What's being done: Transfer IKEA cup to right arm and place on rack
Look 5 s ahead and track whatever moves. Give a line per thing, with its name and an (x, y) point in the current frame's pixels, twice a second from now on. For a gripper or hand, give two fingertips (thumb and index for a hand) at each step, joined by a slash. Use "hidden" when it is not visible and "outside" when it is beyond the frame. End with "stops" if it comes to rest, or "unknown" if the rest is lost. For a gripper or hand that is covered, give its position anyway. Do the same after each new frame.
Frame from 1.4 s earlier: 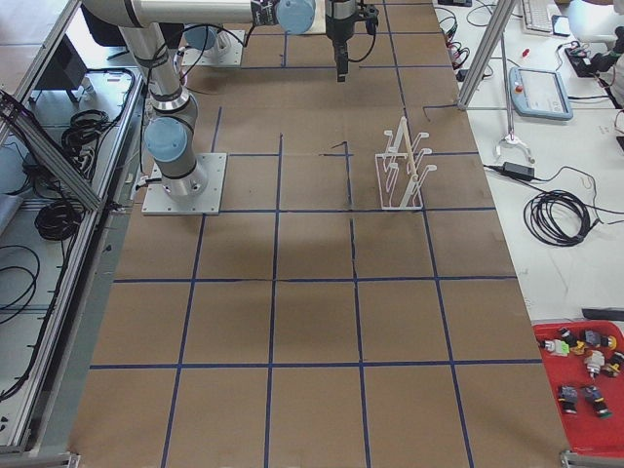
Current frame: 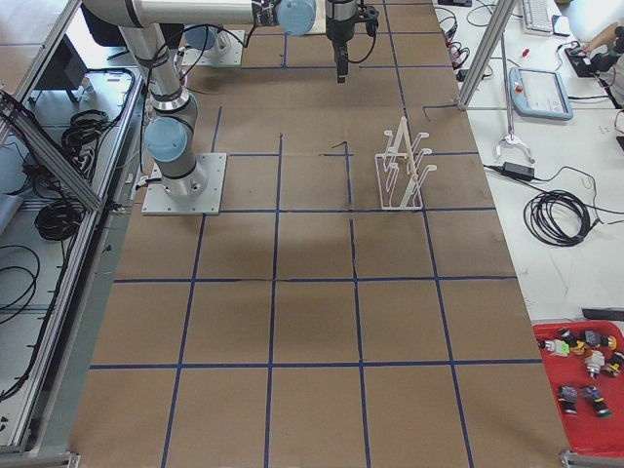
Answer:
robot's left gripper: outside outside outside outside outside outside outside/(335, 7) (334, 9)/(335, 20) (332, 14)/(332, 25) (331, 16)/(332, 25) (330, 22)/(330, 23)
robot's right gripper: (339, 62)/(341, 82) (339, 64)/(342, 83) (340, 66)/(343, 85) (340, 66)/(343, 86) (340, 66)/(343, 85) (339, 66)/(341, 86) (339, 66)/(342, 86) (340, 65)/(342, 85) (339, 65)/(342, 85) (341, 65)/(343, 85) (359, 66)/(357, 87)

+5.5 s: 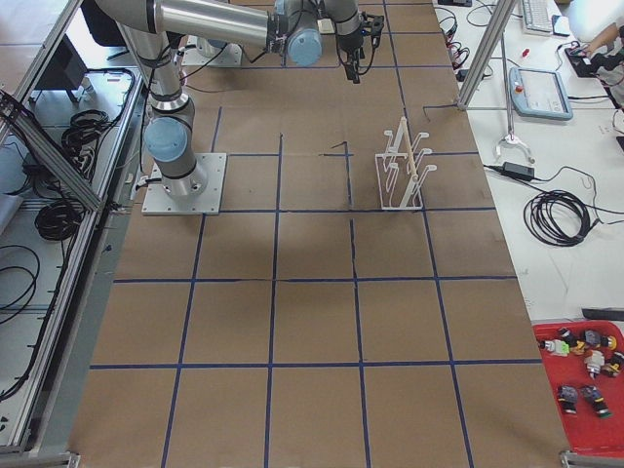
white cup: hidden hidden hidden hidden hidden (362, 6) (357, 8) (349, 13) (340, 18) (337, 21) (337, 24)
robot's left gripper: (329, 18)/(329, 19) (332, 3)/(332, 3) outside outside outside outside (341, 14)/(340, 14) (327, 24)/(326, 24) stops
robot's right gripper: (364, 54)/(358, 77) (368, 34)/(360, 61) (364, 27)/(355, 55) (362, 20)/(352, 48) (356, 15)/(346, 42) (351, 7)/(341, 34) (352, 13)/(341, 38) (352, 27)/(339, 49) (349, 34)/(334, 54) (349, 19)/(333, 39) (347, 19)/(331, 39)

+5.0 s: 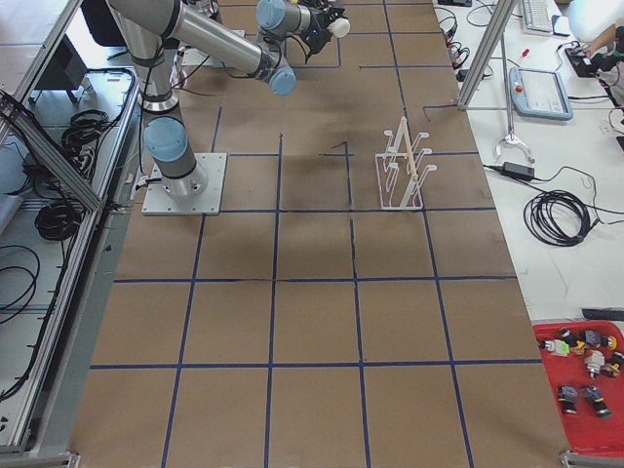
white cup: (337, 24) (338, 24) (338, 25) (338, 25) (339, 26) (339, 26) (340, 26) (356, 32) (381, 40) (401, 59) (420, 79)
person's hand: (582, 53)/(574, 52) (582, 53)/(574, 52) (582, 53)/(574, 52) (582, 53)/(574, 52) (582, 53)/(574, 52) (582, 53)/(574, 52) (582, 53)/(574, 52) (581, 43)/(572, 39) (579, 29)/(569, 20) (580, 26)/(569, 19) (581, 24)/(570, 19)
robot's left gripper: (328, 22)/(327, 22) (328, 22)/(327, 22) (328, 22)/(327, 22) (328, 22)/(327, 22) (328, 22)/(327, 22) (329, 21)/(327, 21) (336, 16)/(323, 18) (344, 6)/(327, 10) outside/(350, 1) outside/(356, 6) outside/(339, 10)
robot's right gripper: (347, 19)/(331, 39) (349, 17)/(333, 37) (349, 16)/(333, 36) (350, 17)/(334, 36) (349, 18)/(334, 36) (349, 20)/(337, 34) (349, 20)/(337, 34) (359, 20)/(347, 34) (389, 30)/(379, 48) (416, 46)/(409, 67) (434, 76)/(429, 97)

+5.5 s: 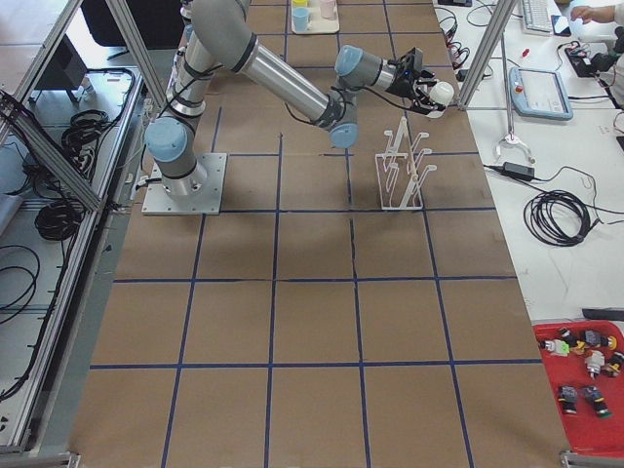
white cup: (439, 98) (434, 110) (429, 122) (425, 133) (423, 139) (421, 145) stops
person's hand: (582, 22)/(571, 20) (582, 33)/(573, 31) (583, 43)/(574, 42) (583, 53)/(575, 52) stops
robot's left gripper: outside outside outside outside outside outside/(299, 8) (302, 11)/(302, 21) (303, 14)/(302, 25) (301, 16)/(300, 26) (301, 21)/(300, 23) (303, 13)/(303, 14)
robot's right gripper: (446, 90)/(445, 108) (446, 104)/(446, 122) (438, 116)/(437, 133) (436, 117)/(435, 137) (437, 109)/(437, 131) (436, 66)/(438, 89) (421, 15)/(424, 41) outside/(402, 17) outside/(383, 26) outside/(378, 29) (389, 7)/(378, 35)

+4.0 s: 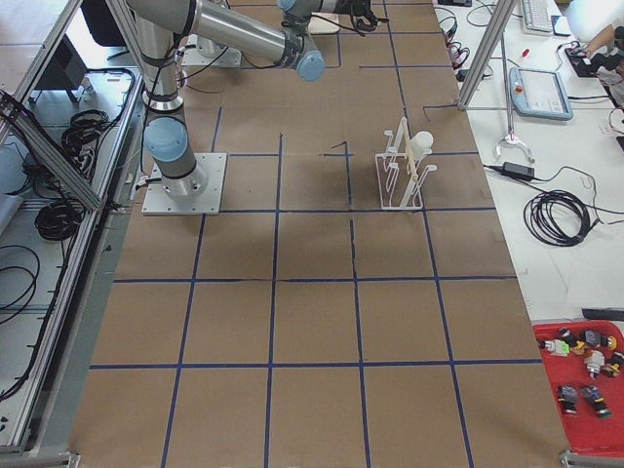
light blue cup: hidden hidden hidden hidden hidden hidden hidden (387, 10) (381, 10) (375, 10) (372, 12)
robot's left gripper: (301, 16)/(300, 26) (301, 21)/(300, 23) (303, 12)/(303, 13) outside outside outside outside (377, 7)/(376, 7) (367, 10)/(367, 10) (363, 8)/(363, 8) (359, 12)/(359, 12)
robot's right gripper: outside/(382, 26) (388, 0)/(378, 29) (390, 7)/(379, 35) (394, 1)/(384, 30) (396, 3)/(385, 31) (397, 4)/(386, 32) (396, 5)/(385, 33) (397, 11)/(385, 38) (392, 14)/(379, 41) (379, 15)/(365, 41) (374, 7)/(359, 31)

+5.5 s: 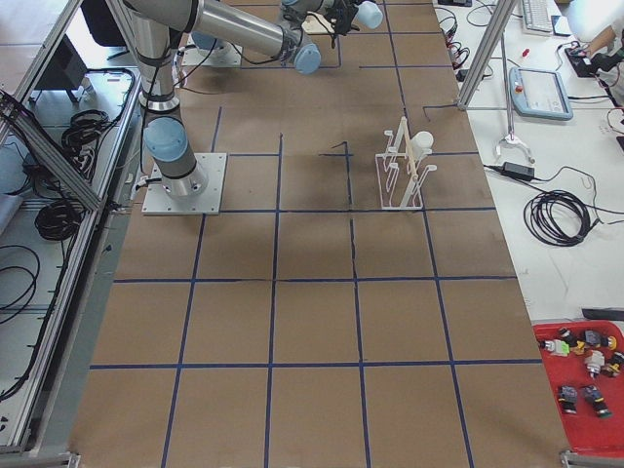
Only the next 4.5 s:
light blue cup: (369, 14) (370, 14) (371, 15) (371, 15) (371, 16) (371, 17) (371, 17) (390, 33) (409, 50) (427, 66)
robot's left gripper: (359, 12)/(358, 12) (359, 12)/(359, 12) (360, 12)/(359, 12) (360, 12)/(359, 12) (360, 11)/(360, 11) (363, 10)/(358, 10) (369, 3)/(352, 3) outside (380, 4)/(375, 7) (364, 15)/(364, 24)
robot's right gripper: (375, 5)/(360, 29) (378, 5)/(364, 29) (378, 7)/(363, 30) (378, 8)/(364, 29) (378, 10)/(367, 27) (378, 9)/(367, 26) (378, 9)/(367, 26) (392, 15)/(380, 32) (418, 33)/(406, 52) (436, 58)/(428, 80)

